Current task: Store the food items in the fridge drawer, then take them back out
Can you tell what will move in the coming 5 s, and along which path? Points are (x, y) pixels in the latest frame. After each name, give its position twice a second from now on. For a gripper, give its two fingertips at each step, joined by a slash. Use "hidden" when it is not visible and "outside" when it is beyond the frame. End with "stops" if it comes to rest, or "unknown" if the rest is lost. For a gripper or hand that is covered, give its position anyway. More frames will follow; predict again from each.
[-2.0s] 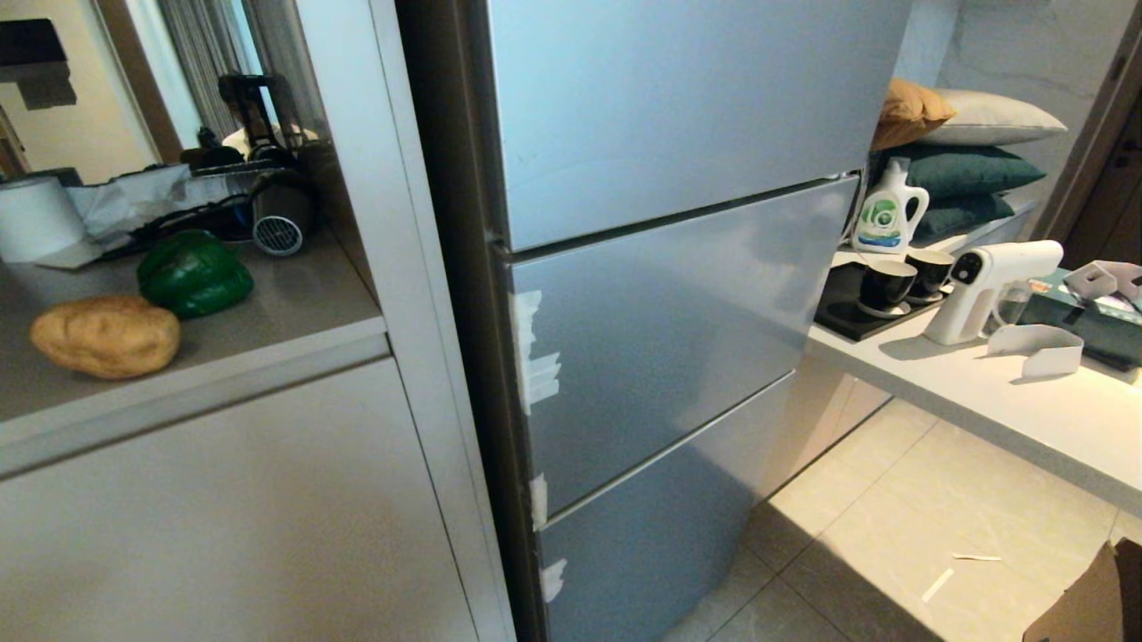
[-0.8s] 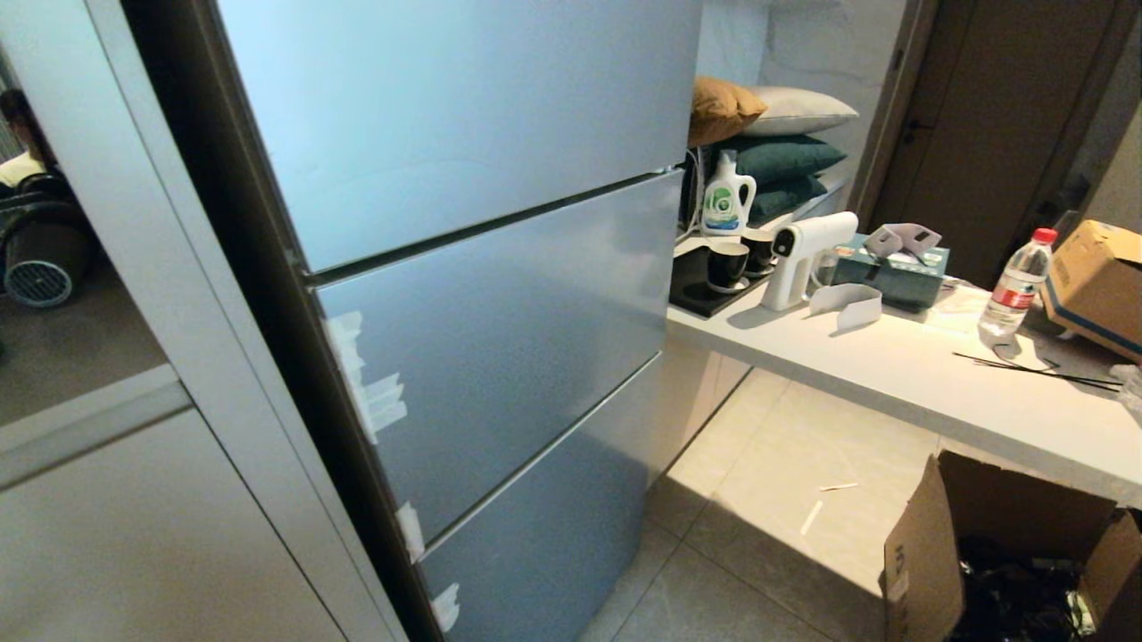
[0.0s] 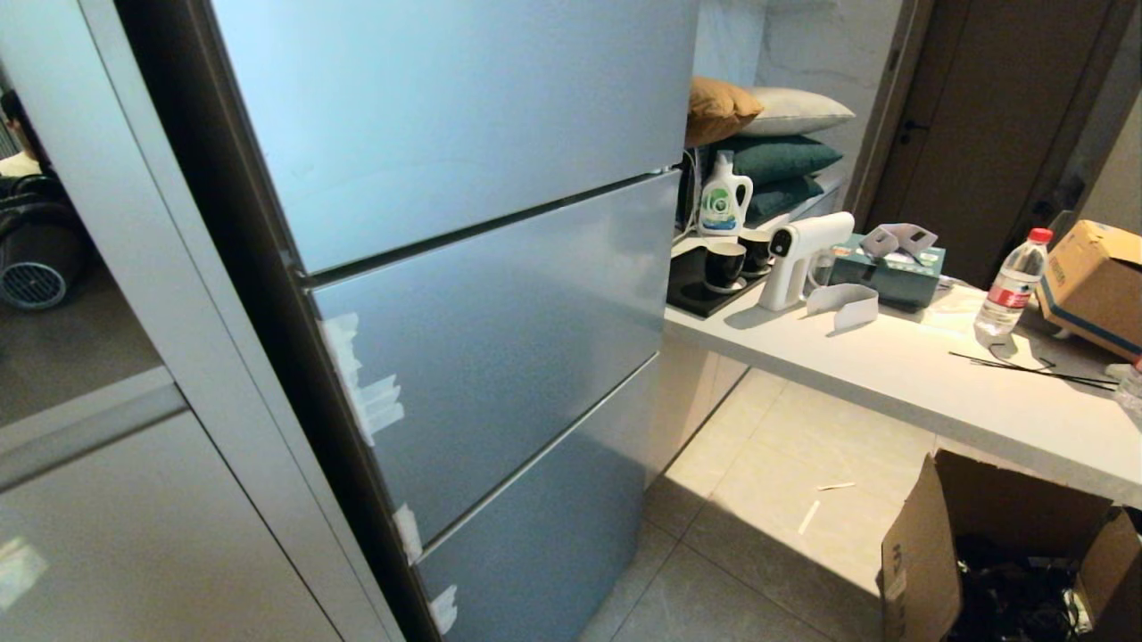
silver middle fridge door: (510, 337) (510, 337) (510, 337) (510, 337) (510, 337) (511, 337) (515, 340) (529, 358) (607, 377) (788, 380) (868, 350)
robot's left gripper: (23, 515)/(27, 517) (189, 424)/(193, 425) (270, 347)/(274, 347) (294, 326)/(299, 326) (291, 319)/(296, 318) (315, 320)/(319, 320) (350, 332)/(353, 332) (383, 352)/(387, 352) (485, 412)/(489, 414) (485, 412)/(489, 413) (216, 379)/(221, 378)

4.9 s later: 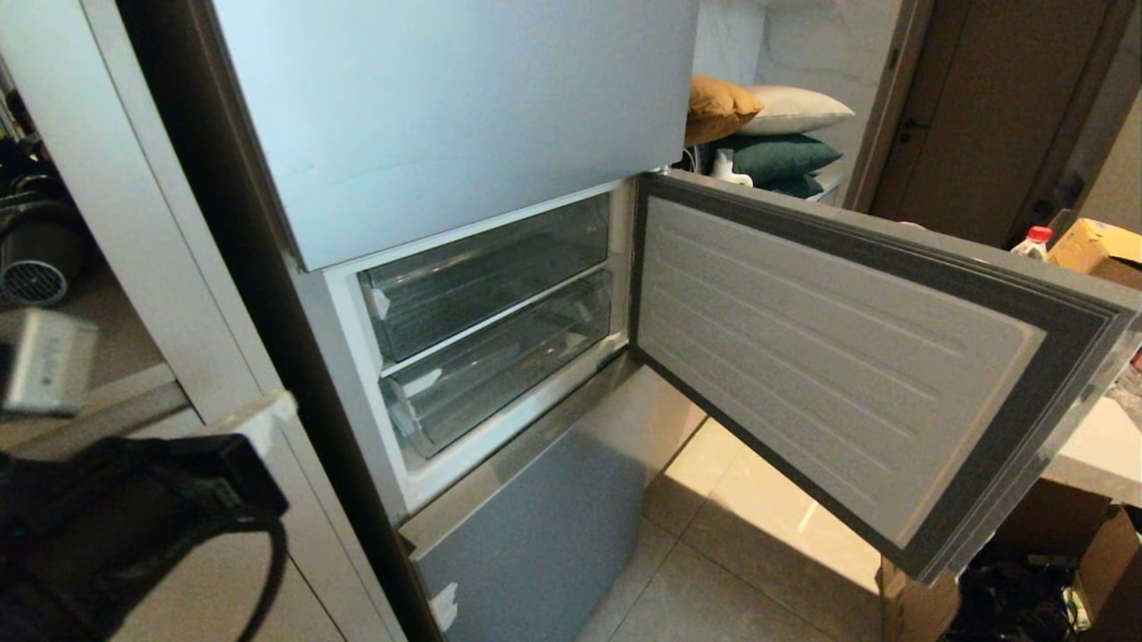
silver middle fridge door: (867, 355) (874, 318) (874, 320) (874, 324) (874, 325) (874, 325) (935, 333) (1012, 343) (1088, 353) (1098, 304) (1103, 273)
clear plastic fridge drawer: (501, 360) (501, 360) (501, 360) (501, 360) (501, 360) (501, 360) (584, 360) (686, 359) (789, 358) (798, 326) (805, 300)
robot's left gripper: (273, 377)/(277, 377) (18, 542)/(24, 542) outside outside outside outside outside stops

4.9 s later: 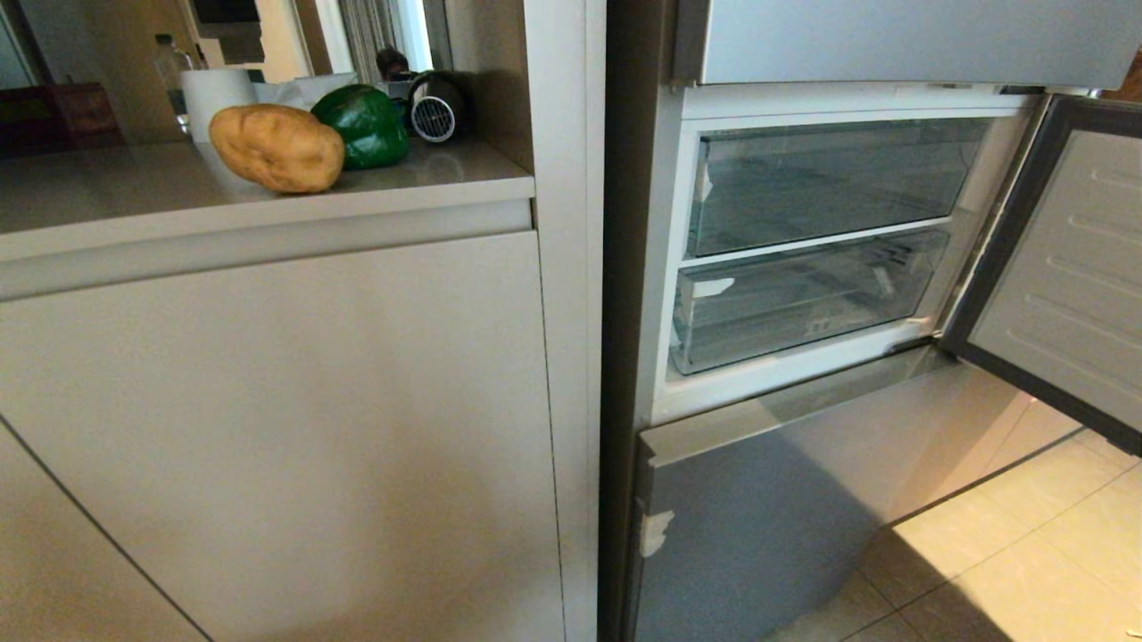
robot's right gripper: outside outside (1006, 508)/(1024, 495) (827, 407)/(865, 380) (731, 363)/(791, 341) (706, 344)/(770, 324) (694, 333)/(758, 313) (691, 322)/(756, 304) (696, 315)/(763, 299) (701, 308)/(770, 294) (680, 313)/(749, 296)

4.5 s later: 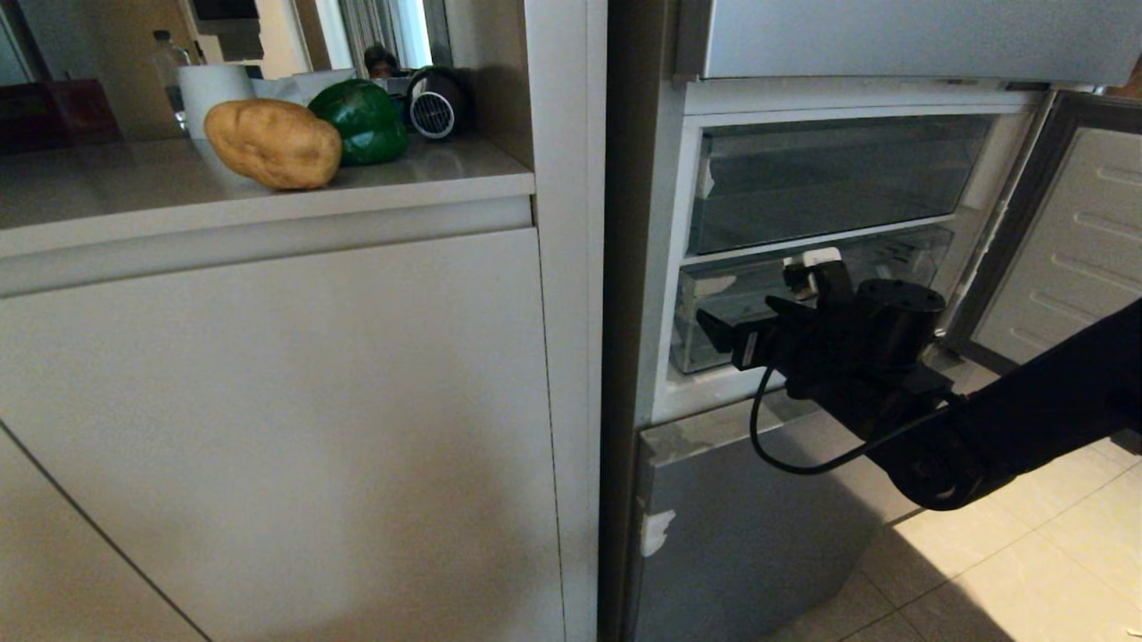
clear plastic fridge drawer: (805, 300) (805, 300) (805, 300) (805, 300) (805, 300) (805, 300) (805, 300) (805, 300) (809, 302) (823, 312) (833, 319)
robot's right gripper: (701, 308)/(770, 294) (678, 313)/(748, 297) (673, 309)/(742, 293) (683, 307)/(752, 293) (689, 304)/(759, 292) (682, 309)/(752, 295) (689, 305)/(737, 295) (703, 305)/(705, 304) (703, 308)/(705, 307) (713, 332)/(715, 332) (712, 349)/(728, 345)

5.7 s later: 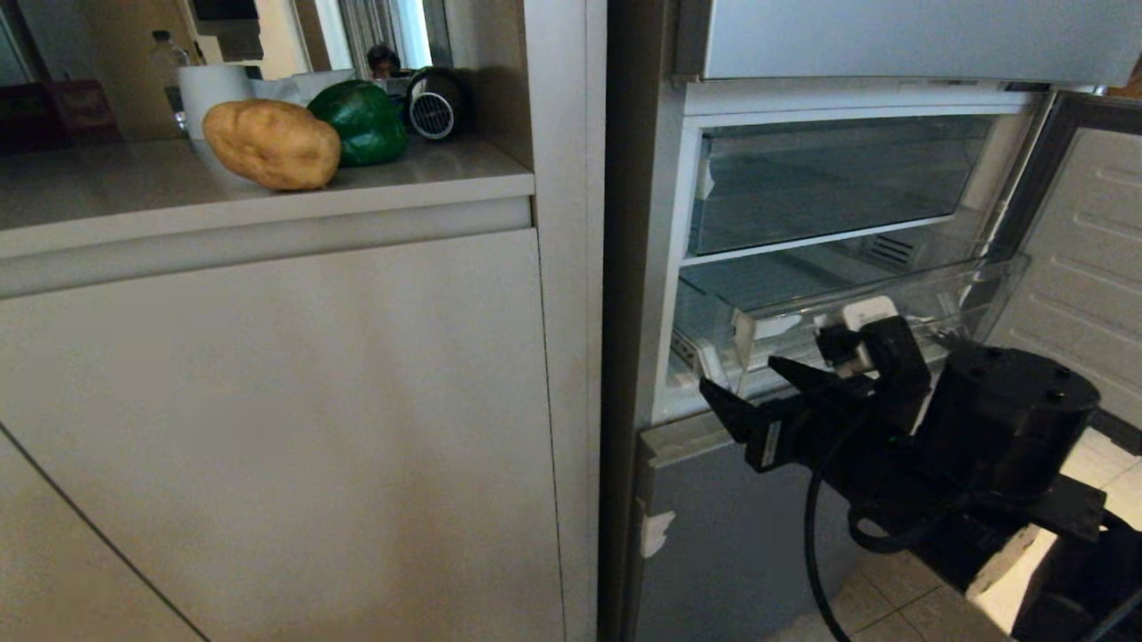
silver middle fridge door: (1103, 273) (1103, 273) (1103, 273) (1103, 273) (1103, 273) (1103, 273) (1098, 303) (1089, 356) (1081, 389) stops
clear plastic fridge drawer: (839, 323) (839, 323) (839, 323) (839, 323) (839, 323) (839, 323) (828, 346) (813, 387) (805, 413) stops
robot's right gripper: (706, 376)/(775, 355) (789, 388)/(851, 369) (1115, 376)/(1118, 376) outside outside outside outside outside outside outside outside

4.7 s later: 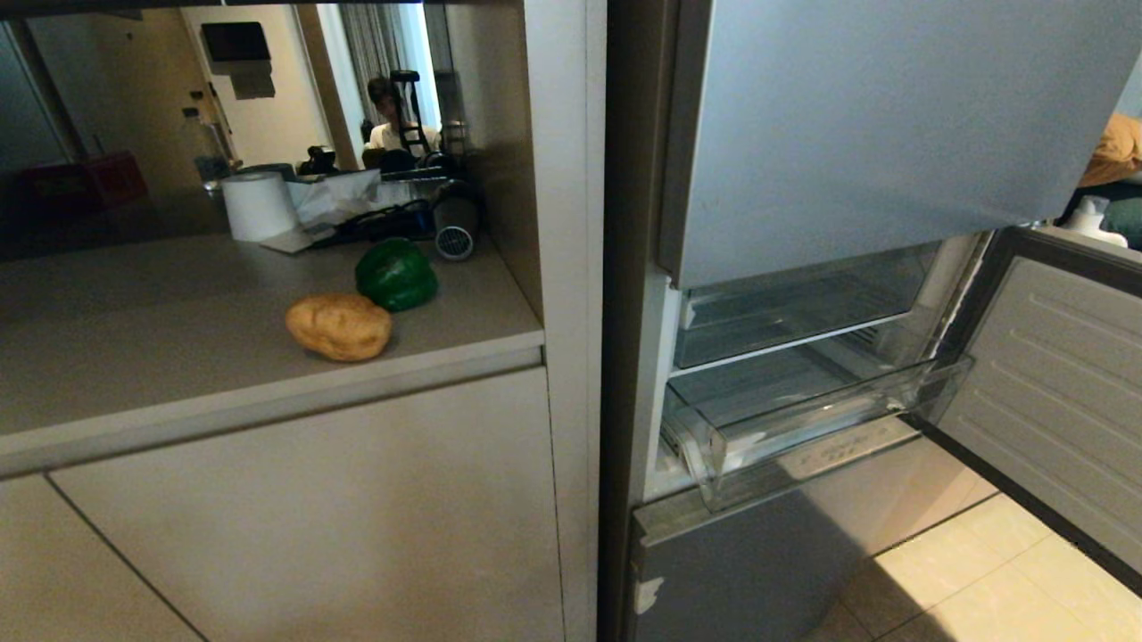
clear plastic fridge drawer: (803, 419) (803, 419) (803, 419) (803, 419) (803, 419) (803, 419) (803, 419) (808, 423) (817, 432) (827, 443) (841, 457)
robot's right gripper: outside outside (942, 471)/(943, 471) (869, 424)/(870, 424) (845, 403)/(847, 403) (829, 383)/(831, 383) (814, 372)/(815, 372) (811, 379)/(813, 379) (832, 399)/(833, 399) (850, 419)/(851, 418) (873, 445)/(874, 444)

